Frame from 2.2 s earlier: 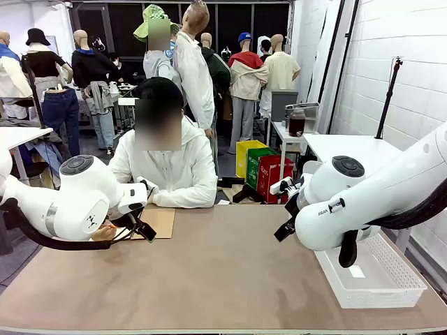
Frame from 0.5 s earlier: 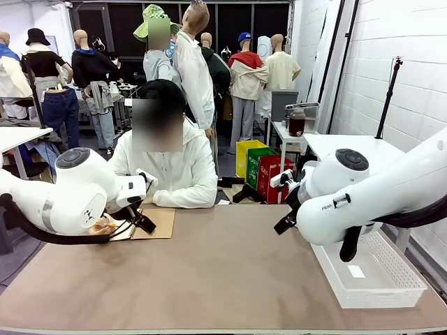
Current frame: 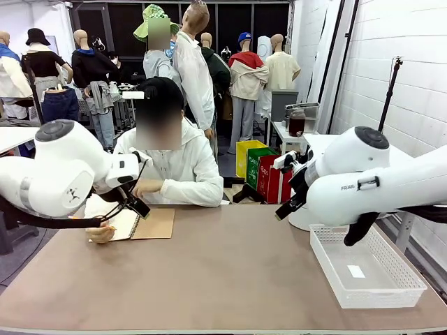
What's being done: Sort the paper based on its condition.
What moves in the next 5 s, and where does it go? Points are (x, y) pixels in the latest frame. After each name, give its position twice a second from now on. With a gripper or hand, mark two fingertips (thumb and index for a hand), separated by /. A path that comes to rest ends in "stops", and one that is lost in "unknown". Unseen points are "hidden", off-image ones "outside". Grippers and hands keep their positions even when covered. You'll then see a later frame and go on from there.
orange pencil: (94, 223) (97, 221) (94, 219) (98, 213) (104, 210) (109, 218) stops
hand on the left: (110, 225)/(112, 230) (111, 224)/(112, 228) (112, 224)/(112, 228) (116, 220)/(116, 224) (122, 217)/(120, 222) (125, 225)/(123, 230) stops
hand on the right: (138, 186)/(131, 196) (135, 209)/(127, 219) (135, 212)/(129, 222) (134, 213)/(127, 224) (135, 214)/(127, 227) (137, 216)/(127, 233) (139, 221)/(126, 233) stops
robot's left gripper: (152, 219)/(132, 205) (140, 209)/(118, 194) (140, 196)/(117, 183) (138, 193)/(115, 181) stops
robot's right gripper: (297, 205)/(278, 218) (302, 190)/(284, 204) (301, 175)/(284, 190) (296, 171)/(281, 186) (291, 171)/(277, 185) stops

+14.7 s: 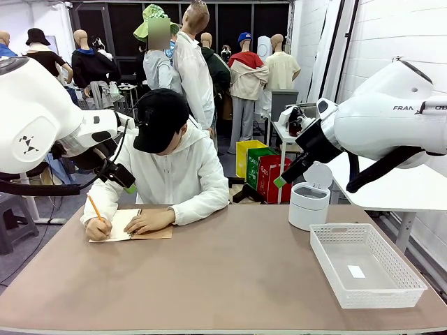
orange pencil: (99, 216) (100, 216) (95, 215) (96, 215) (95, 215) (92, 216) stops
hand on the left: (111, 226)/(108, 231) (112, 225)/(108, 230) (108, 226)/(105, 231) (108, 226)/(105, 231) (108, 226)/(105, 231) (106, 227)/(102, 232) (107, 227)/(102, 232) (98, 227)/(95, 232) (102, 225)/(100, 231) stops

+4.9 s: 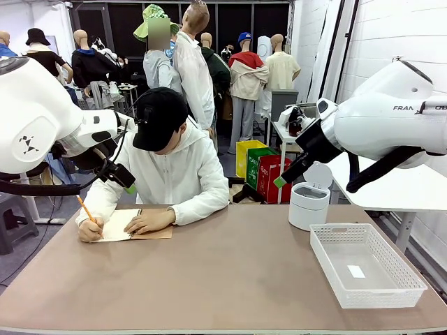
orange pencil: (89, 216) (90, 216) (90, 216) (90, 216) (90, 215) (89, 214) (88, 216) (86, 216) (90, 215) (118, 208) (152, 213)
hand on the left: (103, 225)/(100, 231) (102, 225)/(99, 231) (102, 225)/(99, 231) (101, 225)/(98, 231) (101, 225)/(98, 231) (100, 225)/(97, 230) (98, 225)/(95, 230) (93, 223)/(89, 227) (92, 219)/(86, 221) (111, 210)/(107, 215) (124, 217)/(117, 225)
hand on the right: (135, 219)/(124, 231) (135, 219)/(124, 231) (135, 219)/(124, 231) (135, 219)/(124, 231) (135, 219)/(124, 231) (135, 219)/(124, 231) (135, 219)/(124, 231) (135, 219)/(124, 231) (136, 217)/(124, 231) (143, 209)/(129, 229) (154, 209)/(151, 221)

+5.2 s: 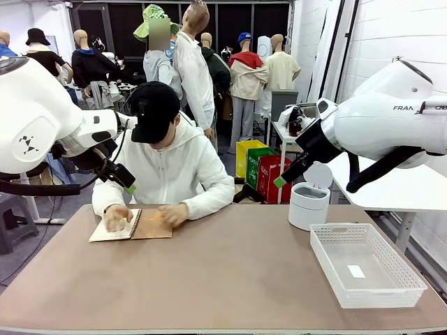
orange pencil: (166, 214) (184, 228) stops
white sheet of notebook paper: (116, 225) (116, 225) (115, 224) (119, 218) (124, 212) (123, 209) (126, 208) (132, 200) (142, 187) (148, 188) (149, 190)
hand on the left: (129, 220)/(121, 229) (126, 229)/(123, 234) (126, 224)/(124, 235) (134, 218)/(130, 228) (143, 213)/(136, 221) (141, 208)/(130, 214) (142, 210)/(132, 217) (149, 203)/(142, 211) (160, 183)/(156, 193) (160, 179)/(161, 186) (158, 181)/(160, 188)
hand on the right: (159, 209)/(160, 218) (182, 221)/(187, 223) (159, 211)/(168, 215) (151, 217)/(152, 225) (143, 223)/(136, 235) stops

